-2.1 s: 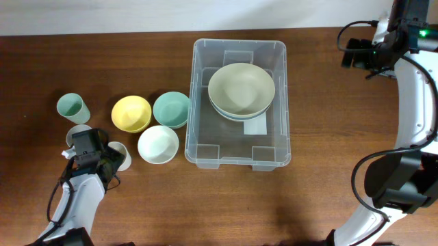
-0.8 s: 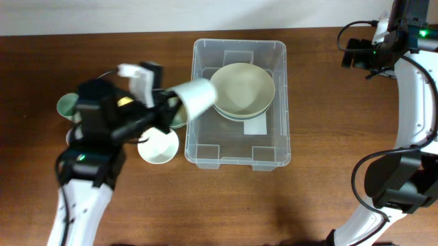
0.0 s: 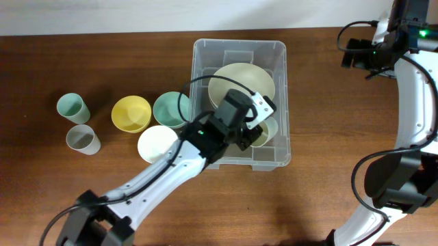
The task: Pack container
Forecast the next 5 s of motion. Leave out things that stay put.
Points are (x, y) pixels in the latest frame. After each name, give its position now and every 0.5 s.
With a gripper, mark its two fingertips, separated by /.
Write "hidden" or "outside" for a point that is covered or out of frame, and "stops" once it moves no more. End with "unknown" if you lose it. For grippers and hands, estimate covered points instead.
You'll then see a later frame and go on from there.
cream cup: (263, 132) (266, 139) (266, 144) (265, 145) (264, 140) stops
grey cup: (83, 139) (83, 139) (83, 139) (83, 139) (83, 139) (83, 139) (83, 139) (84, 139) (86, 140) (94, 124) (179, 108)
robot's left gripper: (254, 117)/(254, 118) (258, 125)/(258, 125) (259, 133)/(260, 134) (259, 123)/(267, 135) (267, 109)/(276, 122) (130, 81)/(166, 80) (44, 134)/(71, 107) (64, 161)/(80, 134) (71, 158)/(82, 139) (80, 135)/(81, 135) (178, 85)/(178, 85)

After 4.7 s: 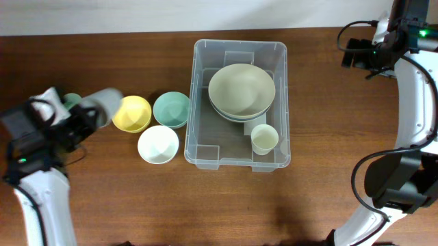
grey cup: (100, 108) (231, 108) (259, 124) (262, 133) (262, 138) stops
robot's left gripper: (96, 110)/(97, 110) (221, 99)/(222, 99) (252, 112)/(252, 112) (256, 117)/(256, 118) (248, 109)/(262, 127) (158, 64)/(191, 71) (20, 122)/(41, 96) (48, 127)/(65, 105) (56, 130)/(72, 109) (59, 123)/(67, 113) (62, 117)/(63, 117)

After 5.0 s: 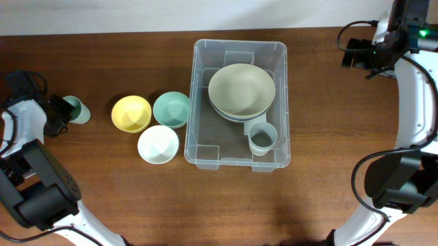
green cup: (75, 110) (101, 71) (222, 105) (260, 125) (264, 133) stops
small yellow bowl: (131, 114) (131, 114) (131, 114) (131, 114) (131, 114) (131, 114) (131, 114) (131, 116) (129, 119) (150, 102) (211, 115)
robot's left gripper: (62, 117)/(63, 117) (71, 85)/(71, 84) (228, 95)/(228, 96) (257, 119)/(257, 120) (246, 113)/(262, 124) (138, 76)/(159, 74) (91, 99)/(108, 89) (114, 129)/(130, 121) (118, 126)/(118, 126) (104, 93)/(104, 93) (205, 115)/(205, 115)

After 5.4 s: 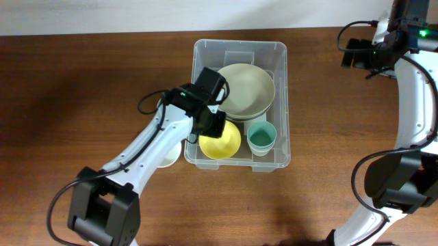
small green bowl: (175, 109) (175, 109) (175, 109) (174, 107) (137, 96) (188, 83) (222, 115) (224, 121) (220, 134) (218, 139) (218, 139)
robot's left gripper: (207, 125)/(218, 127) (151, 94)/(176, 91) (141, 104)/(168, 97) (157, 110)/(159, 110) (120, 101)/(120, 101) (170, 86)/(171, 86) (204, 113)/(204, 113) (206, 119)/(206, 119) (189, 111)/(201, 112) (134, 121)/(146, 118) (138, 140)/(149, 137)

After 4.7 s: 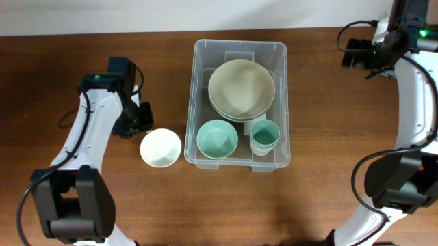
cream cup: (263, 141) (263, 141) (263, 141) (263, 141) (263, 141) (263, 141) (254, 144) (224, 149) (208, 150) (208, 150) (237, 156)
grey cup: (264, 138) (264, 138) (264, 138) (264, 138) (264, 138) (264, 138) (255, 141) (224, 145) (208, 147) (208, 147) (238, 152)
green cup: (265, 135) (265, 135) (265, 135) (265, 135) (265, 135) (265, 135) (256, 137) (225, 142) (208, 143) (208, 143) (238, 149)
small yellow bowl: (218, 141) (218, 141) (218, 141) (218, 141) (218, 141) (218, 141) (209, 139) (186, 131) (174, 126) (174, 126) (192, 144)
small green bowl: (218, 139) (218, 139) (218, 139) (218, 139) (218, 139) (218, 139) (209, 137) (186, 130) (174, 125) (174, 125) (192, 143)
small white bowl: (161, 148) (162, 146) (159, 135) (192, 119) (221, 124) (224, 128) (211, 134) (186, 128) (174, 123) (174, 123) (192, 141)
clear plastic bin: (238, 105) (238, 105) (238, 105) (238, 105) (238, 105) (238, 105) (232, 106) (216, 106) (207, 107) (207, 107) (219, 114)
stack of large beige and pale blue bowls: (242, 90) (242, 90) (242, 90) (242, 90) (242, 90) (242, 90) (239, 91) (230, 95) (224, 97) (224, 97) (230, 100)
robot's left gripper: (137, 132)/(148, 128) (139, 153)/(153, 148) (142, 146)/(142, 146) (168, 107)/(168, 107) (209, 126)/(209, 126) (206, 125)/(206, 125) (192, 123)/(215, 125) (139, 116)/(163, 110) (115, 112)/(138, 104) (118, 109)/(118, 109) (163, 129)/(163, 129)

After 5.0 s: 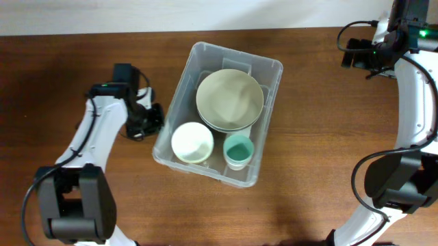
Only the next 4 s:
cream cup: (237, 156) (261, 155) stops
grey cup: (238, 152) (262, 152) stops
green cup: (238, 149) (263, 149) stops
small yellow bowl: (192, 144) (213, 157) stops
small green bowl: (192, 143) (213, 156) stops
small white bowl: (192, 141) (213, 155) stops
clear plastic bin: (219, 114) (235, 120) stops
robot's left gripper: (163, 129)/(163, 129) (175, 129)/(176, 129) (119, 121)/(149, 108) stops
robot's right gripper: (344, 59)/(379, 67) (344, 59)/(379, 67) (344, 59)/(379, 67) (344, 59)/(379, 67) (352, 53)/(389, 62) (414, 102)/outside (369, 179)/(423, 173) (321, 141)/(364, 137) (314, 142)/(353, 141)

